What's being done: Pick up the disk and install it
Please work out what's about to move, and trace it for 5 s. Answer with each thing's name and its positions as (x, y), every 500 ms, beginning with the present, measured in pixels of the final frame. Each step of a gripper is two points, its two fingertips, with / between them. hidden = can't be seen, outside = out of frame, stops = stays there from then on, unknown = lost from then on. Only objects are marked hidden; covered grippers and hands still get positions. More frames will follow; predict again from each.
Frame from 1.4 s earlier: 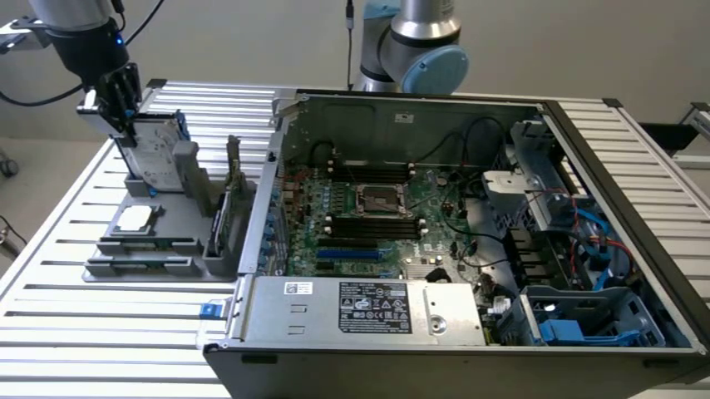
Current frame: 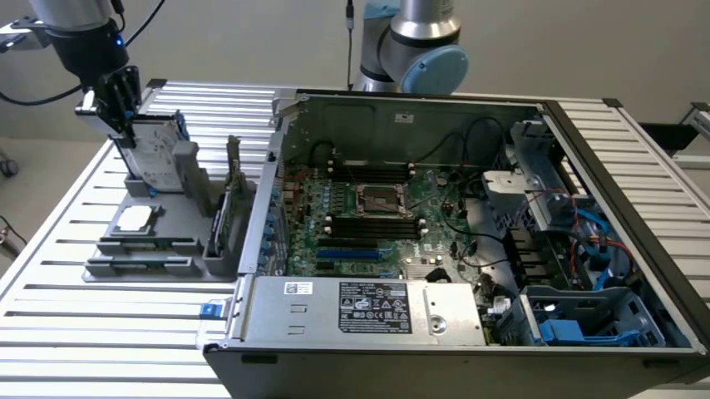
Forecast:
hard disk in blue caddy: (156, 154) (156, 154) (156, 153) (156, 152) (155, 152) (151, 143) (144, 130) (139, 117) (133, 105) (131, 91) (133, 76)
gripper: (138, 140)/(132, 151) (138, 142)/(132, 151) (138, 142)/(132, 151) (138, 142)/(132, 151) (137, 140)/(132, 149) (132, 130)/(126, 139) (126, 118)/(120, 126) (120, 105)/(113, 113) (113, 91)/(106, 100) (107, 77)/(99, 85) (108, 61)/(101, 69)

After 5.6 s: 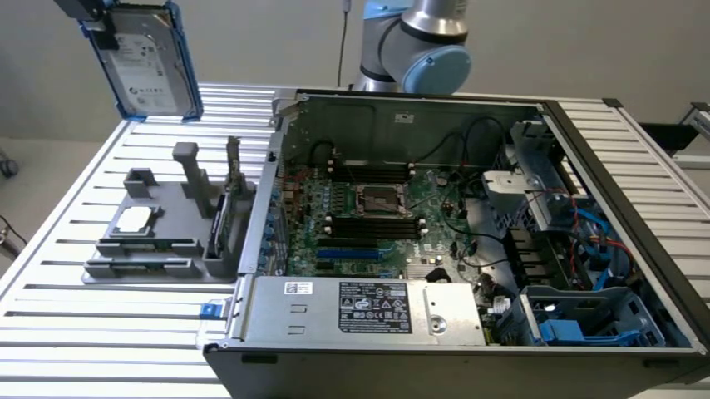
hard disk in blue caddy: (144, 62) (157, 51) (170, 40) (185, 35) (199, 31) (215, 31) (232, 31) (248, 32) (265, 33) (283, 35) (302, 37)
gripper: (121, 48)/(114, 56) (133, 36)/(127, 44) (145, 21)/(138, 28) (157, 11)/(151, 18) (173, 10)/(167, 17) (190, 11)/(185, 19) (209, 12)/(204, 20) (222, 14)/(219, 22) (239, 13)/(236, 22) (257, 9)/(254, 17) (275, 6)/(273, 14)

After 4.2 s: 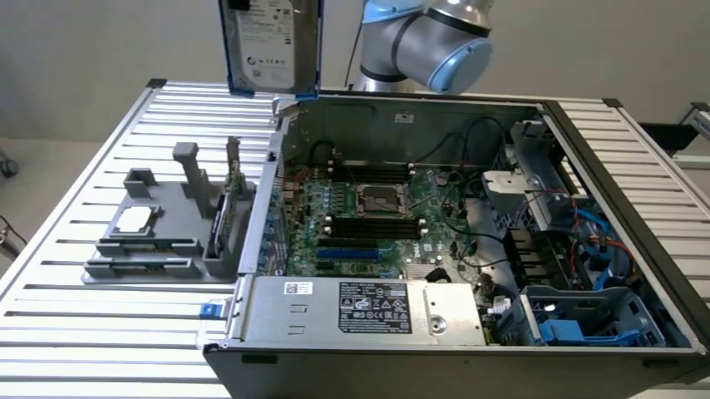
hard disk in blue caddy: (272, 33) (291, 35) (310, 38) (329, 40) (348, 43) (368, 48) (387, 53) (405, 57) (423, 62) (440, 67) (457, 72)
gripper: (246, 12)/(243, 20) (264, 7)/(262, 15) (282, 7)/(280, 15) (301, 10)/(300, 19) (321, 15)/(321, 23) (339, 20)/(340, 29) (357, 25)/(359, 35) (375, 31)/(378, 41) (392, 37)/(395, 48) (409, 43)/(413, 54) (426, 49)/(430, 61)

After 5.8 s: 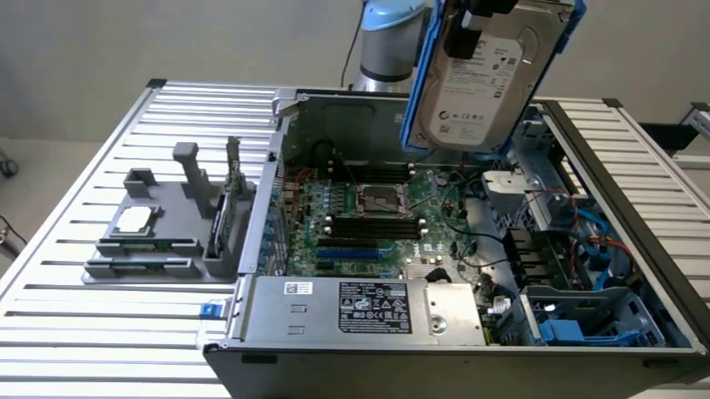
hard disk in blue caddy: (484, 80) (499, 87) (515, 94) (530, 102) (547, 109) (565, 116) (580, 129) (599, 139) (620, 148) (641, 157) (656, 168)
gripper: (449, 60)/(456, 73) (464, 68)/(471, 81) (477, 76)/(485, 91) (489, 86)/(498, 101) (505, 94)/(515, 110) (521, 104)/(532, 121) (535, 116)/(547, 133) (552, 126)/(565, 145) (573, 132)/(587, 151) (594, 140)/(610, 160) (606, 151)/(623, 172)

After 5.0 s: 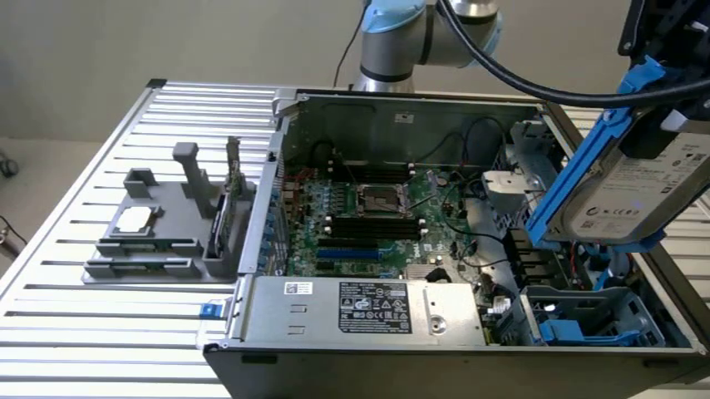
hard disk in blue caddy: (656, 168) (669, 182) (676, 198) (679, 212) (678, 224) (668, 229) (658, 235) (649, 237) (646, 239) (641, 244) (636, 249)
gripper: (606, 151)/(623, 172) (617, 164)/(635, 185) (626, 181)/(644, 205) (629, 194)/(647, 218) (627, 206)/(645, 230) (621, 213)/(637, 237) (614, 221)/(630, 244) (605, 222)/(619, 244) (605, 223)/(620, 245) (601, 229)/(614, 252) (599, 232)/(612, 254)

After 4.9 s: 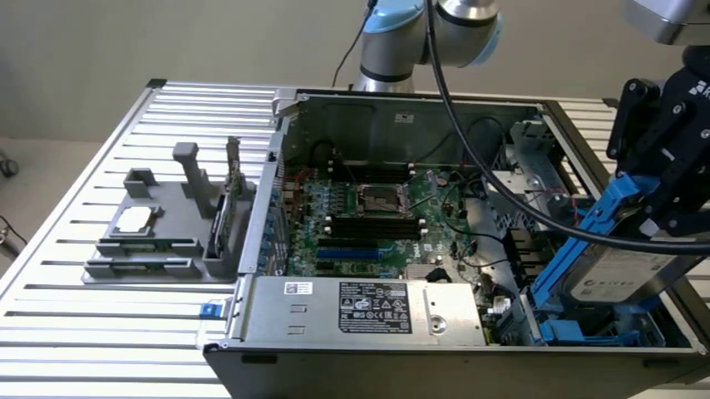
hard disk in blue caddy: (636, 249) (632, 252) (626, 257) (623, 259) (621, 261) (619, 261) stops
gripper: (599, 232)/(612, 254) (596, 235)/(609, 257) (593, 239)/(605, 261) (591, 242)/(603, 264) (589, 244)/(601, 266) (585, 245)/(597, 266) (581, 242)/(593, 263) stops

